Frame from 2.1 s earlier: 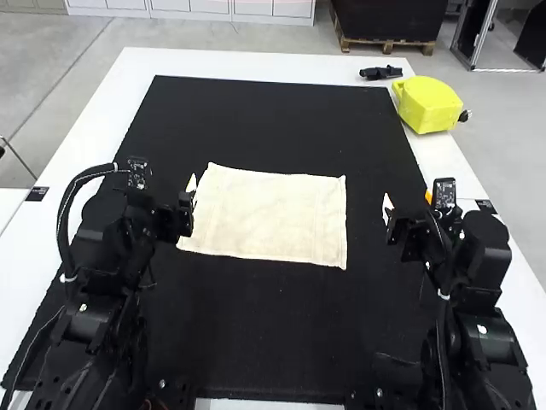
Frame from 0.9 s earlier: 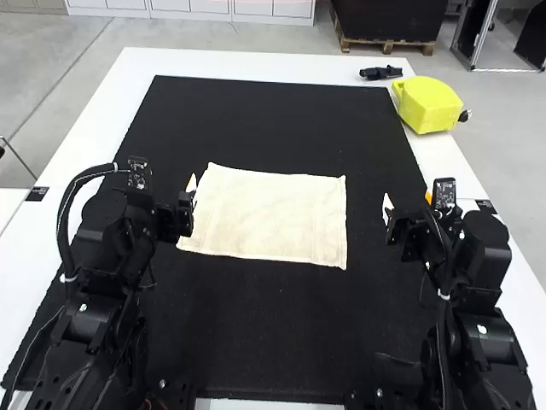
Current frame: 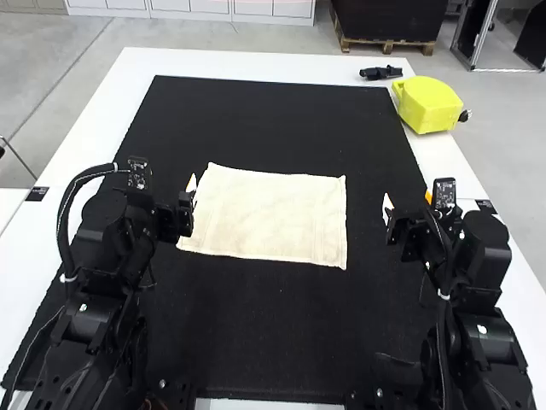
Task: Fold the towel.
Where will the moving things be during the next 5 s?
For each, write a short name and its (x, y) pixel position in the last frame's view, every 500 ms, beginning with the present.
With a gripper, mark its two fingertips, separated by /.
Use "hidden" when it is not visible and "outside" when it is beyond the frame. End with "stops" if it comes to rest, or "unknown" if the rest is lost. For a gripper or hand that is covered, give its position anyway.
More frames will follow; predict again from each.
robot's left gripper: (151, 175)/(192, 178) (151, 175)/(192, 178) (151, 175)/(192, 178) (151, 175)/(192, 178) (151, 174)/(192, 178) (140, 148)/(185, 155) (100, 78)/(157, 82) (133, 26)/(181, 39) (164, 60)/(205, 74) (189, 104)/(222, 114) (193, 150)/(223, 154)
robot's right gripper: (389, 196)/(429, 188) (389, 196)/(429, 188) (389, 196)/(429, 188) (389, 196)/(429, 188) (388, 196)/(429, 188) (419, 165)/(467, 162) (472, 91)/(536, 90) (470, 37)/(524, 31) (367, 89)/(404, 72) (358, 117)/(389, 102) (340, 147)/(368, 138)

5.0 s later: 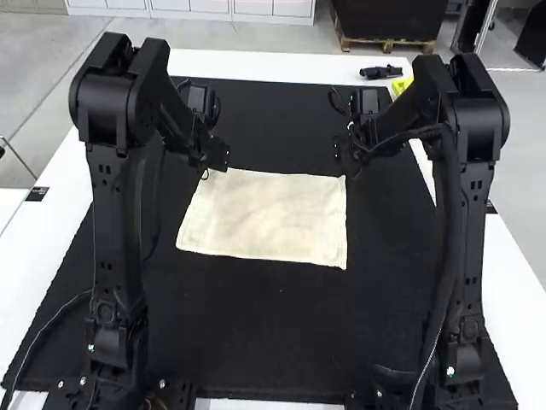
robot's left gripper: (193, 150)/(223, 154) (193, 153)/(222, 155) (193, 157)/(223, 159) (191, 169)/(221, 169) (181, 165)/(211, 162) (190, 179)/(210, 177) (204, 178)/(205, 178) (209, 177)/(209, 177) stops
robot's right gripper: (340, 147)/(368, 138) (317, 182)/(344, 172) (332, 173)/(359, 168) (335, 180)/(362, 181) (336, 178)/(363, 179) (336, 181)/(362, 181) (343, 182)/(343, 182) (329, 179)/(356, 179) (326, 181)/(352, 178) (338, 178)/(338, 178) (345, 171)/(345, 171)

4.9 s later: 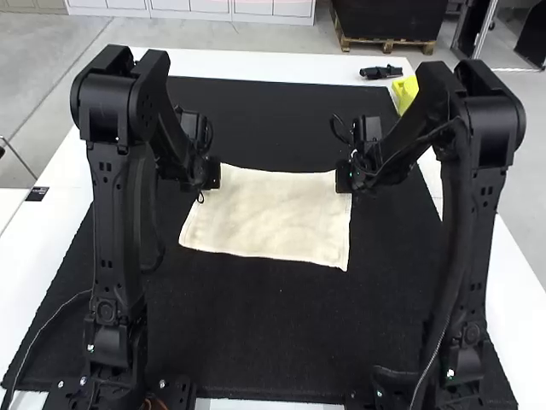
cream towel: (270, 214) (270, 210) (268, 217) (266, 225) (264, 231) (264, 235) stops
robot's left gripper: (211, 175)/(211, 175) (207, 167)/(207, 167) (189, 160)/(189, 160) (186, 186)/(186, 186) (184, 206)/(184, 206) (182, 206)/(182, 206) (192, 213)/(192, 213) (172, 194)/(204, 201) (168, 187)/(202, 194) (170, 174)/(204, 181) (172, 172)/(205, 179)
robot's right gripper: (345, 173)/(345, 173) (348, 170)/(348, 170) (343, 164)/(343, 164) (344, 195)/(344, 195) (342, 213)/(342, 213) (343, 222)/(343, 222) (343, 222)/(343, 222) (328, 220)/(356, 205) (347, 213)/(376, 204) (337, 189)/(367, 183) (334, 189)/(364, 189)

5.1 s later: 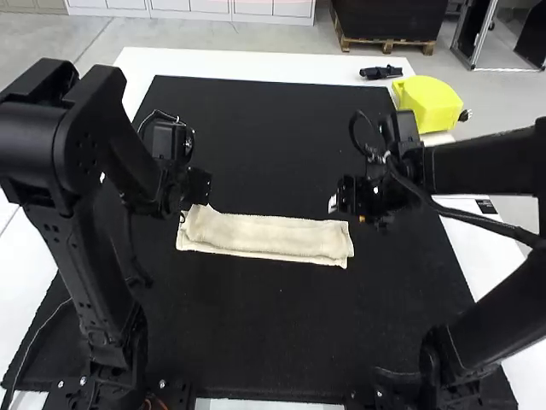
cream towel: (264, 237) (264, 237) (264, 237) (264, 237) (264, 237) (263, 236) (284, 228) (314, 218) (315, 215) (300, 214) (288, 217)
robot's left gripper: (172, 170)/(206, 176) (172, 171)/(206, 177) (172, 171)/(206, 177) (177, 168)/(210, 174) (177, 165)/(210, 171) (168, 156)/(202, 161) (166, 154)/(201, 158) (166, 154)/(201, 158) (166, 153)/(201, 157) stops
robot's right gripper: (332, 202)/(361, 204) (335, 210)/(362, 218) (338, 220)/(365, 227) (332, 235)/(361, 234) (321, 242)/(349, 239) (335, 234)/(335, 234) (363, 216)/(363, 216) (396, 191)/(396, 191) (341, 176)/(341, 176) (298, 177)/(298, 177) (273, 200)/(273, 200)

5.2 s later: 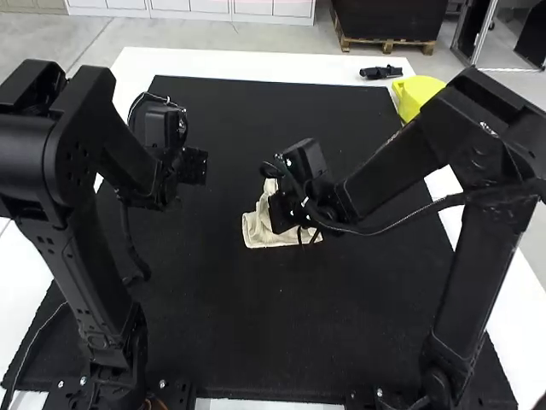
cream towel: (283, 219) (282, 217) (280, 218) (278, 218) (275, 215) (275, 215) (275, 217) (279, 224) (282, 231) stops
robot's left gripper: (166, 148)/(201, 152) (165, 148)/(200, 152) (161, 154)/(196, 157) (161, 152)/(196, 155) (163, 158)/(197, 161) (163, 157)/(197, 161) (166, 155)/(200, 159) (170, 153)/(205, 158) (177, 154)/(211, 159) (178, 150)/(213, 156) (164, 116)/(200, 116)
robot's right gripper: (271, 199)/(271, 199) (267, 179)/(267, 179) (267, 198)/(268, 198) (246, 211)/(272, 193) (246, 171)/(274, 151) (271, 156)/(298, 140) (267, 171)/(292, 155) (275, 215)/(299, 197) (279, 221)/(304, 202) (274, 194)/(300, 177) (344, 83)/(377, 77)

